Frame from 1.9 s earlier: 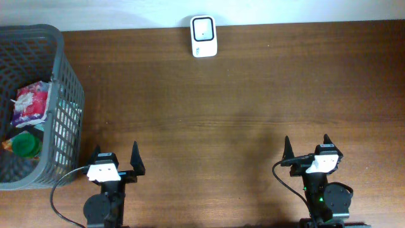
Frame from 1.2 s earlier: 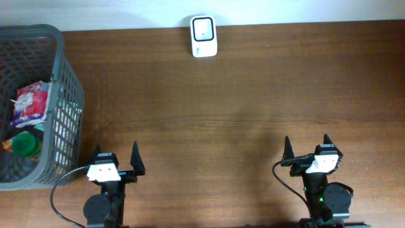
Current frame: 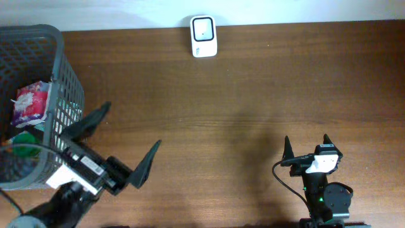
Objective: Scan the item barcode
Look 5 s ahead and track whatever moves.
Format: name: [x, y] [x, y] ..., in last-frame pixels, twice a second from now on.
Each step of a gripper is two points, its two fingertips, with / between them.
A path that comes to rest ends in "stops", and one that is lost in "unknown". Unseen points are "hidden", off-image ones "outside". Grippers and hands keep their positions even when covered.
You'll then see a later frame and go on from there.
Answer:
red and purple pack: [30, 104] hidden [30, 104] [27, 100] [9, 79] [134, 41] [207, 88] [229, 104] stops
robot's left gripper: [108, 101]/[154, 136] [75, 48]/[117, 44] outside [22, 99]/[50, 95] [5, 73]/[5, 73] [111, 8]/[111, 8] [222, 88]/[222, 88] [187, 46]/[219, 45] outside/[10, 80] [28, 110]/[52, 103] [55, 114]/[55, 114]

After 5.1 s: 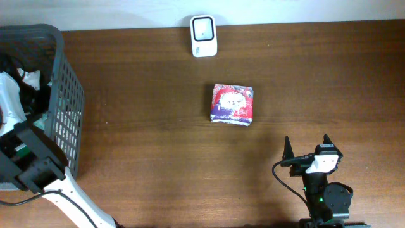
teal wipes pouch: [43, 124] [38, 118] [34, 113] [71, 91] [118, 64] [165, 37] [200, 97] [207, 117] stops
robot's left gripper: [53, 112]/[53, 112] outside [10, 106]/[34, 89] [32, 126]/[53, 110] [7, 83]/[8, 83] [165, 51]/[167, 51] [203, 112]/[204, 112] [188, 78]/[218, 83] [7, 76]/[36, 55] [16, 132]/[43, 113] [21, 162]/[46, 139]

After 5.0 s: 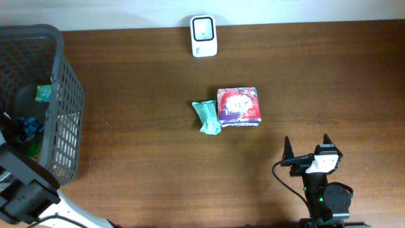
green-lidded jar: [29, 146] [25, 141] [16, 113] [45, 47] [167, 73] [183, 99] stops
small orange packet: hidden hidden [17, 140] [17, 140] [17, 140] [17, 140] hidden [17, 140] [18, 140] [14, 120] [37, 42]
robot's left gripper: [21, 162]/[46, 139] [26, 160]/[46, 141] outside/[12, 110] [29, 32]/[47, 19] [158, 82]/[177, 83] [172, 97]/[199, 100] outside/[40, 27] [13, 138]/[26, 109] [17, 150]/[22, 128] [26, 139]/[26, 138] [48, 48]/[48, 48]

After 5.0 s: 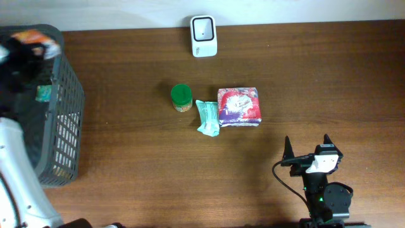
small orange packet: [37, 42] [173, 75] [216, 103] [220, 108] stops
white tube with gold cap: [66, 143] [66, 143] [66, 143] [66, 143] [66, 143] [66, 143] [66, 143] [66, 143] [46, 132] [27, 87] [19, 22]
robot's left gripper: [48, 48]/[48, 48] [189, 78]/[191, 78] [209, 94]/[222, 96] [133, 53]/[170, 52] outside/[15, 91] [21, 141]/[46, 127] [54, 160]/[71, 149] [67, 152]/[70, 150] [46, 136]/[46, 136] outside/[0, 102] [9, 8]/[9, 7]

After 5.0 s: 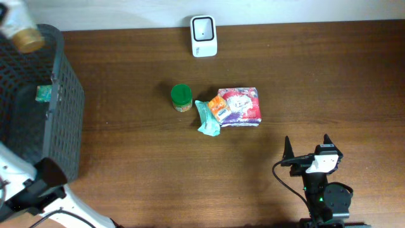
white tube with gold cap: [19, 22] [133, 60] [155, 95] [163, 109] [163, 112] stops
robot's left gripper: [9, 8]/[9, 7] [132, 58]/[132, 58] [154, 100]/[154, 100] [158, 106]/[161, 106] [111, 49]/[141, 43] outside [19, 90]/[36, 63] outside/[9, 66] [39, 108]/[48, 90] [52, 95]/[58, 85] [5, 105]/[5, 105]

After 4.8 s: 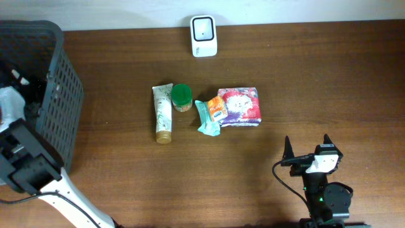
red and purple pack: [239, 107] [239, 107] [239, 107] [239, 107] [239, 107] [239, 107] [239, 107] [239, 107] [239, 107] [229, 112] [252, 115]
teal wipes pouch: [208, 118] [208, 118] [208, 118] [208, 118] [208, 118] [208, 118] [208, 118] [208, 118] [208, 118] [199, 117] [197, 117]
small orange packet: [217, 109] [217, 109] [217, 109] [217, 109] [217, 109] [217, 109] [217, 109] [217, 109] [217, 109] [207, 108] [212, 111]
small teal tissue pack: hidden hidden [194, 110] [182, 123] stops
robot's left gripper: [52, 96]/[52, 96] [45, 30]/[45, 30] [189, 107]/[190, 107] [175, 93]/[196, 93] [90, 90]/[128, 80] stops
robot's right gripper: [289, 138]/[322, 136] [289, 138]/[322, 136] [289, 138]/[322, 136] [289, 138]/[322, 136] [289, 138]/[322, 136] [267, 150]/[291, 132] [295, 136]/[335, 110] [259, 76]/[284, 75] [246, 104]/[267, 110] [241, 112]/[242, 112] [263, 105]/[288, 104]

